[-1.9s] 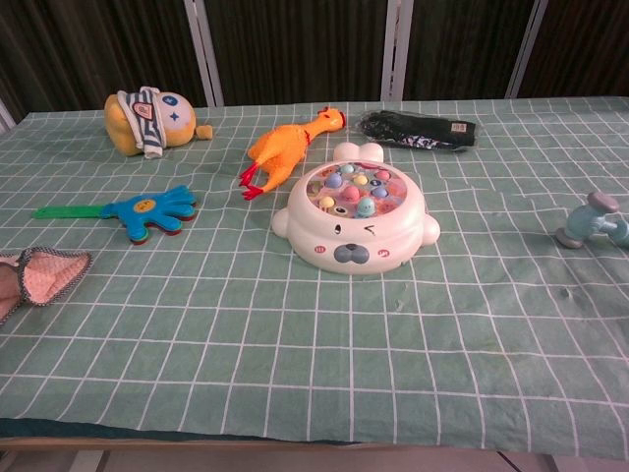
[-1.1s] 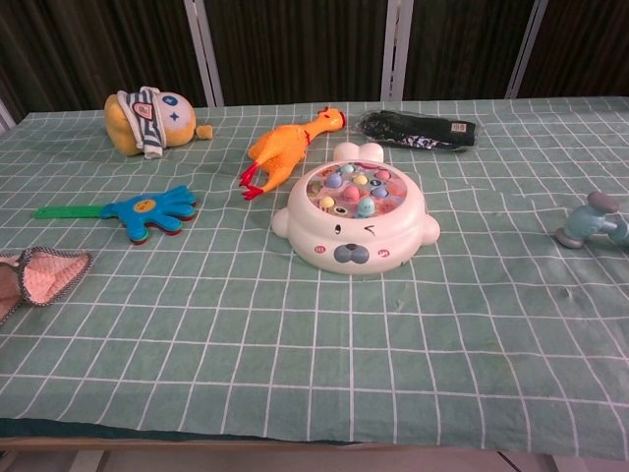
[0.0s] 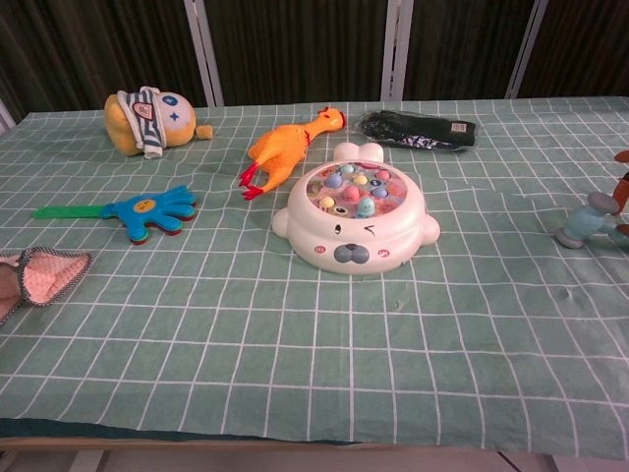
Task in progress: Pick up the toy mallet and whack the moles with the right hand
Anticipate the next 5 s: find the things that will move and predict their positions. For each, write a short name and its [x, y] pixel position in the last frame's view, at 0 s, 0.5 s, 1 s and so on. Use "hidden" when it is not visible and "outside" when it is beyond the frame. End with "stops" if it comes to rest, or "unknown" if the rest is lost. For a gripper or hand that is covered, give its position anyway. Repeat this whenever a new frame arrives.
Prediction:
light blue toy mallet: [611, 226] [611, 226] [611, 226] [611, 226] [610, 224] [615, 220] [618, 219] [621, 219] [623, 219] stops
robot's right hand: [607, 183] [594, 187] [593, 186] [591, 188] [590, 186] [597, 193] [606, 212] [611, 213] [620, 215] [625, 214] [624, 217]

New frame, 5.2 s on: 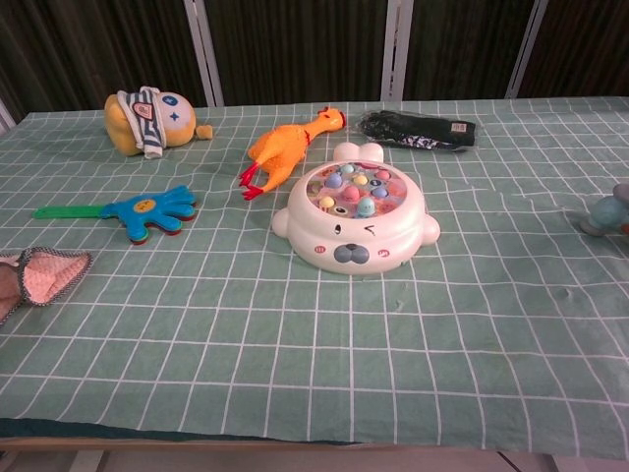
light blue toy mallet: [626, 217] [623, 215] [606, 143] [470, 118] [413, 144] [401, 165] [396, 178] [396, 161] [386, 169] [382, 159] [374, 155]
robot's right hand: [625, 217] [622, 215] [622, 151] [484, 94] [429, 135] [405, 141] [398, 153] [397, 140] [385, 143] [385, 138] [374, 125]

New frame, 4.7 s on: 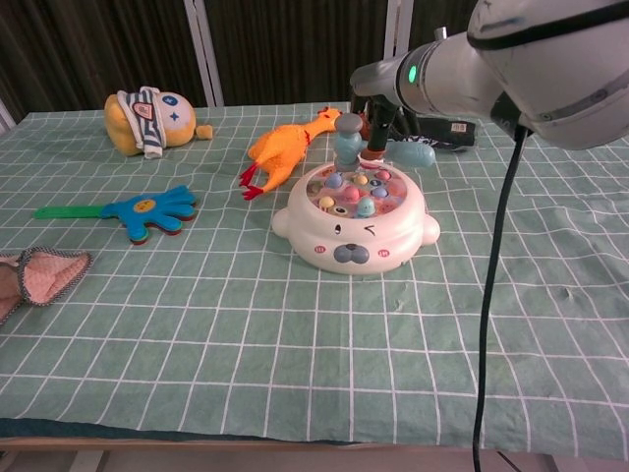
light blue toy mallet: [380, 149] [370, 159] [369, 163] [458, 158] [539, 189] [571, 225] [574, 231] [580, 227] [588, 227] [591, 223] [591, 220]
robot's right hand: [382, 125] [370, 133] [369, 135] [445, 116] [556, 180] [560, 220] [557, 221] [563, 216] [568, 217] [571, 214] [573, 209]

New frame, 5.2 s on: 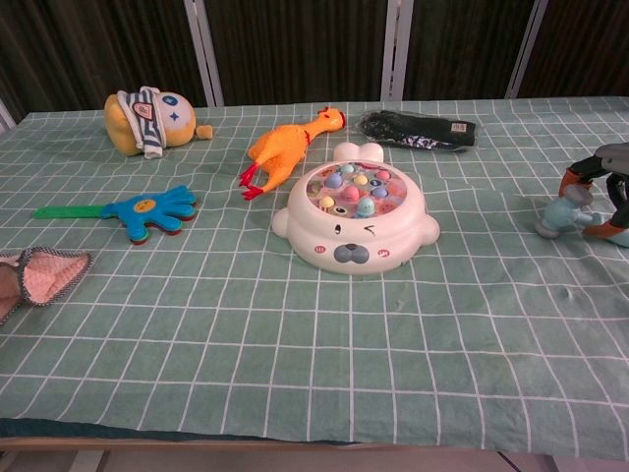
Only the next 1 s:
robot's right hand: [575, 206] [582, 194] outside

